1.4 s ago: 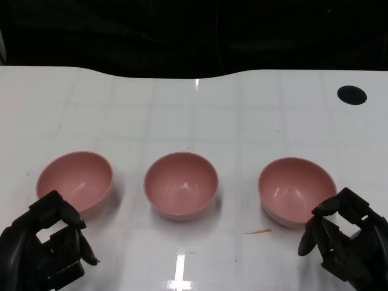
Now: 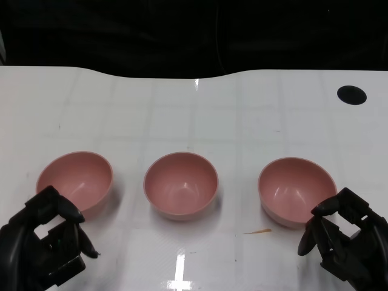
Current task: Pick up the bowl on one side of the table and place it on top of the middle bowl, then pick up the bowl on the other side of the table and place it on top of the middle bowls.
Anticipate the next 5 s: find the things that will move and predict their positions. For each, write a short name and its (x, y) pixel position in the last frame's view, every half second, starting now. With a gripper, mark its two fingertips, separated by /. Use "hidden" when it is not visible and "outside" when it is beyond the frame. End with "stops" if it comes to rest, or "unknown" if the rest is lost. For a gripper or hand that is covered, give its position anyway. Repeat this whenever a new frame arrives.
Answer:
pink bowl: (75, 185) (75, 185) (75, 185) (75, 185) (75, 185) (75, 185) (75, 185) (64, 182) (59, 173) (83, 161) (107, 136)
left gripper: (73, 222)/(84, 221) (74, 223)/(84, 199) (74, 224)/(84, 177) (75, 226)/(85, 166) (78, 229)/(87, 172) (80, 232)/(89, 177) (85, 229)/(96, 180) (76, 224)/(87, 184) (79, 211)/(88, 179) (93, 198)/(99, 167) (111, 176)/(114, 145)
right gripper: (316, 218)/(312, 212) (314, 218)/(310, 212) (312, 217)/(308, 211) (311, 217)/(306, 211) (310, 217)/(306, 211) (309, 217)/(305, 212) (306, 218)/(303, 212) stops

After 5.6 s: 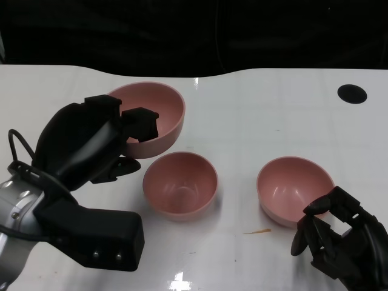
pink bowl: (144, 120) (181, 142) (184, 164) (179, 175) stops
left gripper: (139, 165)/(147, 140) (170, 186)/(183, 161) (172, 205)/(186, 179) (169, 213)/(183, 189) (169, 214)/(186, 193) (170, 214)/(190, 195) (170, 216)/(195, 192) (177, 230)/(202, 163) (180, 235)/(202, 158) (179, 240)/(198, 164) (184, 237)/(202, 158)

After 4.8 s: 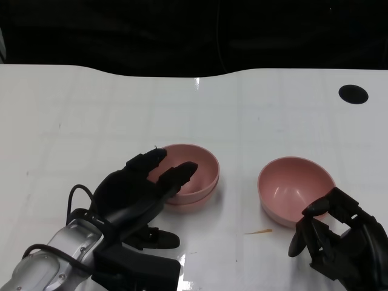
pink bowl: (297, 193) (297, 193) (297, 193) (297, 193) (297, 193) (294, 189) (287, 185) (281, 168) (275, 146) (233, 127) (211, 140)
left gripper: (179, 242)/(197, 165) (190, 229)/(210, 147) (159, 201)/(182, 162) (97, 213)/(119, 216) (74, 249)/(82, 249) (78, 244)/(89, 245) (80, 239)/(92, 242) (81, 236)/(94, 240) (84, 236)/(97, 240) (86, 234)/(100, 238) (88, 235)/(101, 239)
right gripper: (306, 218)/(303, 213) (306, 217)/(302, 212) (307, 218)/(303, 212) (316, 216)/(306, 210) (299, 235)/(279, 175) (282, 230)/(262, 176) (273, 231)/(253, 180) (270, 213)/(261, 180) (265, 189)/(264, 169) (236, 174)/(231, 153) (223, 183)/(215, 162)

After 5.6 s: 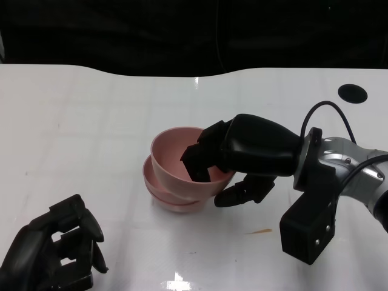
pink bowl: (193, 164) (194, 166) (190, 165) (184, 165) (184, 169) (182, 169) stops
left gripper: (89, 237)/(102, 241) (90, 237)/(104, 241) (92, 237)/(106, 242) (95, 238)/(109, 242) (96, 238)/(109, 242) (97, 238)/(111, 242) (98, 238)/(112, 242) (99, 238)/(113, 242) (96, 236)/(110, 240) (88, 233)/(101, 236) (86, 229)/(98, 231)
right gripper: (215, 202)/(202, 181) (215, 204)/(201, 183) (210, 203)/(196, 183) (205, 202)/(190, 182) (205, 205)/(188, 185) (202, 205)/(184, 188) (203, 208)/(172, 180) (207, 208)/(159, 160) (225, 197)/(184, 142) (271, 196)/(242, 154) (305, 189)/(292, 178)

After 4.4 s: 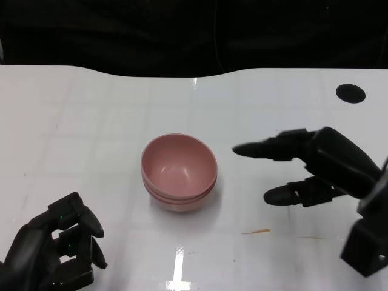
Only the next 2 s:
left gripper: (89, 233)/(102, 236) (86, 230)/(99, 232) (83, 231)/(94, 232) (81, 234)/(88, 235) (81, 233)/(87, 234)
right gripper: (264, 197)/(232, 149) (298, 190)/(282, 173) (317, 202)/(308, 197) (326, 220)/(319, 214) (337, 212)/(329, 206)

